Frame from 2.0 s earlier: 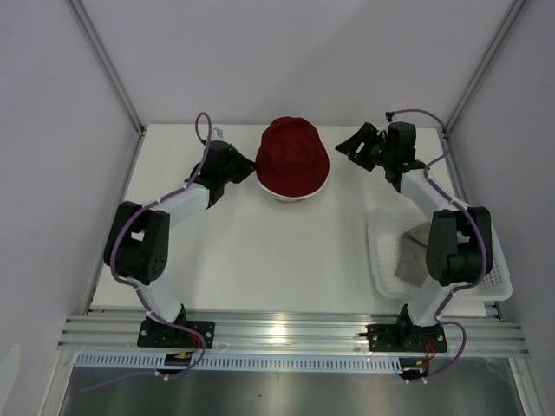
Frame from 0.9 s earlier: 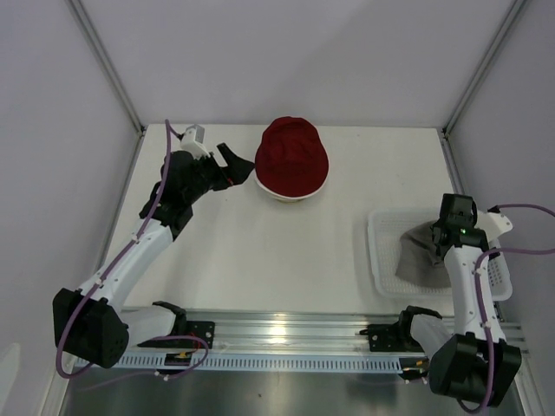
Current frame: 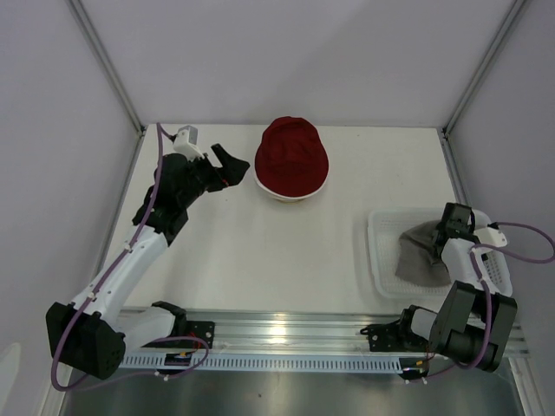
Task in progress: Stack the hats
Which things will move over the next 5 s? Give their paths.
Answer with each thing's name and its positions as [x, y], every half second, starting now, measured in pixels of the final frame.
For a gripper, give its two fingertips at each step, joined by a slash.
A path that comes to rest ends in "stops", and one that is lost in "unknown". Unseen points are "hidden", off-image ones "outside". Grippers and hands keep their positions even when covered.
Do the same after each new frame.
grey bucket hat: [429, 253] [429, 238] [389, 191] [349, 184] [335, 172] [303, 150] [296, 130] [294, 130] [289, 121] [293, 141] [290, 147]
robot's left gripper: [224, 170]/[247, 163] [224, 173]/[248, 169] [274, 176]/[294, 189] [311, 188]/[327, 202] [314, 178]/[314, 178] [289, 151]/[289, 151] [282, 121]/[282, 121] [285, 122]/[285, 122] [275, 120]/[275, 120] [281, 138]/[281, 138] [278, 143]/[284, 142]
robot's right gripper: [451, 251]/[458, 265] [450, 232]/[450, 232] [410, 186]/[410, 186] [366, 174]/[366, 174] [355, 164]/[375, 168] [369, 145]/[388, 144] [333, 148]/[340, 157] [319, 138]/[319, 141] [314, 119]/[314, 119] [322, 136]/[323, 137] [328, 142]/[328, 142]

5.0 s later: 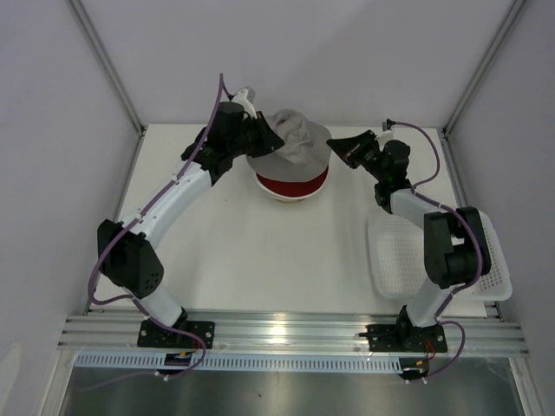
grey bucket hat: [290, 146] [288, 148] [287, 149] [287, 149] [289, 150] [293, 156] [285, 161] [282, 161] [273, 151] stops
dark red bucket hat: [291, 158] [291, 158] [287, 159] [287, 159] [288, 159] [290, 162] [285, 164] [283, 163] [274, 156] stops
white bucket hat: [291, 166] [291, 166] [286, 166] [286, 166] [287, 166] [289, 169] [284, 170] [283, 170] [274, 163] stops
robot's left gripper: [279, 143]/[283, 142] [232, 156]/[250, 146] [241, 157]/[248, 150] [246, 155]/[252, 147] [254, 147]/[254, 147] [255, 156]/[255, 156] [251, 162]/[251, 162] [245, 164]/[245, 164] [238, 137]/[238, 137] [245, 142]/[245, 142] [245, 142]/[245, 142]
robot's right gripper: [328, 141]/[328, 141] [328, 146]/[328, 146] [325, 153]/[325, 153] [324, 152]/[324, 152] [325, 153]/[325, 153] [330, 160]/[330, 160] [320, 165]/[320, 165] [325, 161]/[331, 169] [326, 127]/[335, 137] [311, 137]/[318, 145] [310, 142]/[311, 142]

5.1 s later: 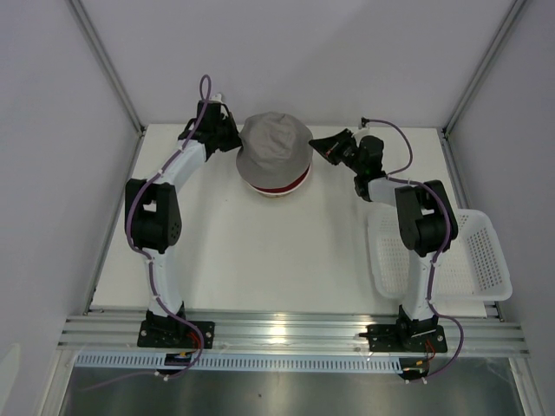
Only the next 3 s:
robot's left gripper: [245, 143]/[245, 143] [243, 143]/[243, 143] [240, 149]/[240, 149] [235, 154]/[237, 153] [197, 145]/[223, 135] [184, 184]/[211, 174] [183, 208]/[211, 203]
robot's right gripper: [310, 142]/[310, 142] [309, 152]/[309, 152] [303, 155]/[303, 155] [303, 159]/[309, 162] [346, 124]/[367, 135] [360, 150]/[386, 157] [366, 175]/[391, 183]

